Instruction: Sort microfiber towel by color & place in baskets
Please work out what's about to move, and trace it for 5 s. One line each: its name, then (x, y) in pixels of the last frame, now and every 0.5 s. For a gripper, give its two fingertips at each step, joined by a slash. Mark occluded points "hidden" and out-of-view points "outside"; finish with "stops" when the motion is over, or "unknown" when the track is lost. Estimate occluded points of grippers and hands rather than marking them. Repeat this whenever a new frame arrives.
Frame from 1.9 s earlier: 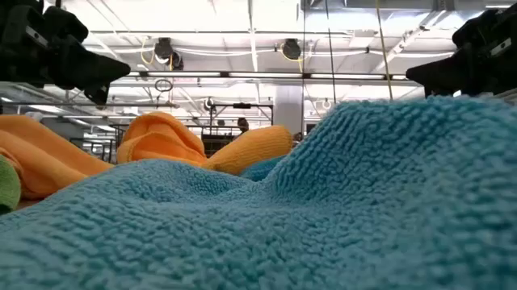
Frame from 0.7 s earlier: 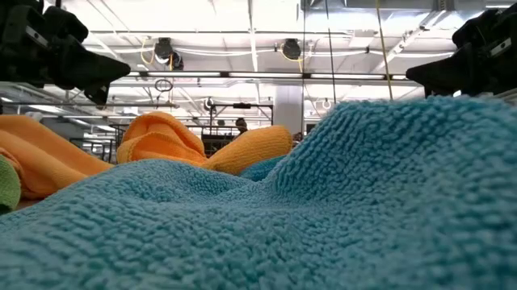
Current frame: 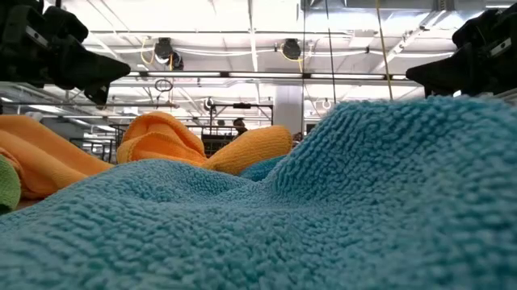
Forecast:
robot's left gripper: (128, 72)/(126, 71) (128, 72)/(126, 71) (128, 72)/(126, 71) (129, 72)/(127, 71) (129, 72)/(128, 71) (130, 72)/(128, 71) (131, 74)/(130, 72) (135, 78)/(134, 76) outside outside outside
robot's right gripper: (408, 75)/(408, 75) (408, 75)/(408, 75) (408, 75)/(408, 75) (408, 74)/(408, 74) (414, 36)/(414, 36) outside outside outside (349, 12)/(349, 12) (339, 45)/(339, 45) (335, 64)/(335, 64)

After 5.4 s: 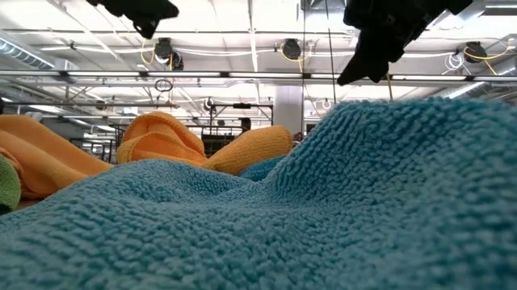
green microfiber towel: hidden hidden hidden hidden hidden (305, 111) (289, 74) (284, 48) (277, 36) (273, 39) (271, 45)
robot's left gripper: (179, 17)/(177, 15) (207, 39)/(205, 37) (231, 57)/(230, 55) (246, 65)/(245, 63) (255, 67)/(254, 65) (259, 59)/(258, 57) outside outside outside outside outside
robot's right gripper: (338, 84)/(338, 84) (347, 124)/(347, 126) (350, 158)/(342, 155) (355, 192)/(350, 186) (345, 195)/(344, 194) (308, 122)/(308, 122) (267, 45)/(267, 47) (263, 19)/(263, 22) outside outside outside

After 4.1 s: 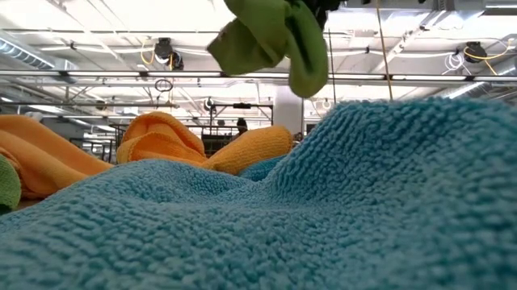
green microfiber towel: (275, 34) (272, 40) (270, 46) (268, 52) (264, 52) (261, 53) (261, 53) (259, 65) (275, 52) (307, 52) (317, 66)
robot's left gripper: outside outside (261, 0)/outside (254, 20)/(252, 18) (250, 16)/(246, 14) (248, 10)/(244, 7) (247, 8)/(243, 5) (253, 25)/(247, 15) (238, 25)/(228, 4) (208, 39)/(219, 35) (211, 40)/(217, 31)
robot's right gripper: outside outside outside outside/(264, 20) outside/(302, 11) outside/(268, 11) outside/(250, 25) (258, 14)/(258, 18) (278, 12)/(278, 13) (313, 23)/(314, 24) (318, 50)/(319, 50)

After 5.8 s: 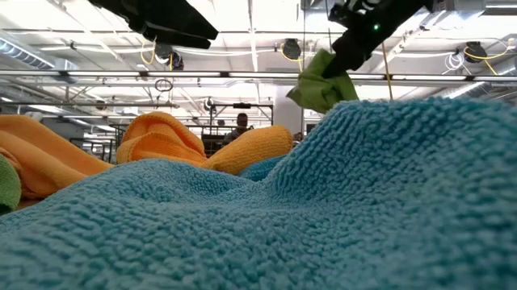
green microfiber towel: (324, 92) (310, 81) (315, 106) (322, 134) (325, 140) hidden hidden hidden hidden hidden hidden
robot's left gripper: (210, 45)/(217, 36) (212, 49)/(220, 42) (213, 53)/(221, 46) (214, 54)/(221, 45) (216, 63)/(222, 58) (216, 63)/(223, 58) (216, 62)/(223, 57) (216, 63)/(222, 58) (215, 63)/(218, 55) (157, 61)/(109, 14) outside
robot's right gripper: (323, 76)/(324, 76) (316, 74)/(316, 74) (318, 94)/(318, 94) (324, 135)/(324, 134) (329, 138)/(332, 134) (321, 127)/(324, 127) (304, 139)/(304, 139) (312, 158)/(312, 158) (316, 91)/(316, 91) (302, 45)/(302, 45) (290, 103)/(290, 103)

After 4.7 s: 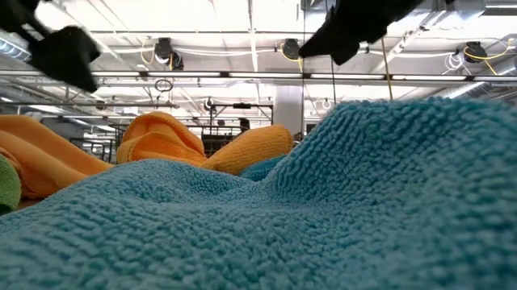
green microfiber towel: (5, 185) (5, 185) (7, 187) (19, 182) (38, 165) (80, 110) (122, 66) (141, 69) (147, 64) (171, 64) (213, 54)
robot's left gripper: (95, 92)/(13, 31) outside outside outside outside (54, 61)/(46, 59) (165, 37)/(164, 37) (181, 23)/(180, 22) (188, 6)/(186, 5) (191, 18)/(188, 14) (191, 19)/(190, 19)
robot's right gripper: (299, 54)/(299, 54) (287, 126)/(287, 126) (275, 113)/(275, 114) (269, 104)/(269, 105) (261, 88)/(261, 88) outside outside (161, 30)/(189, 47) (158, 32)/(178, 48) (173, 44)/(174, 45) (213, 33)/(214, 33)

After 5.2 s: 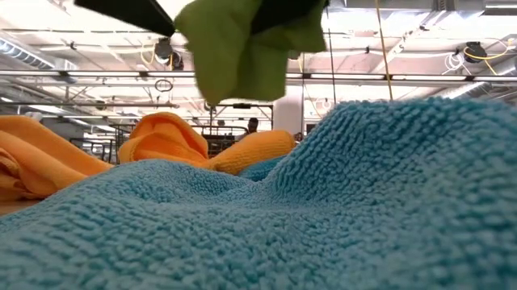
green microfiber towel: (246, 42) (303, 67) hidden hidden hidden hidden hidden hidden hidden hidden hidden
robot's left gripper: (177, 29)/(174, 35) (170, 40)/(173, 52) (179, 60)/(184, 75) (199, 86)/(201, 98) (202, 87)/(202, 97) (201, 89)/(201, 99) (201, 90)/(200, 100) (201, 93)/(198, 101) (201, 93)/(198, 101) (208, 89)/(208, 96) (211, 88)/(211, 96)
robot's right gripper: (250, 28)/(250, 29) (307, 59)/(307, 59) (328, 107)/(328, 107) (343, 136)/(343, 136) (350, 142)/(354, 139) (345, 114)/(353, 111) (337, 137)/(345, 131) (335, 119)/(344, 116) (352, 124)/(360, 123) (357, 156)/(357, 156) (350, 173)/(350, 173)

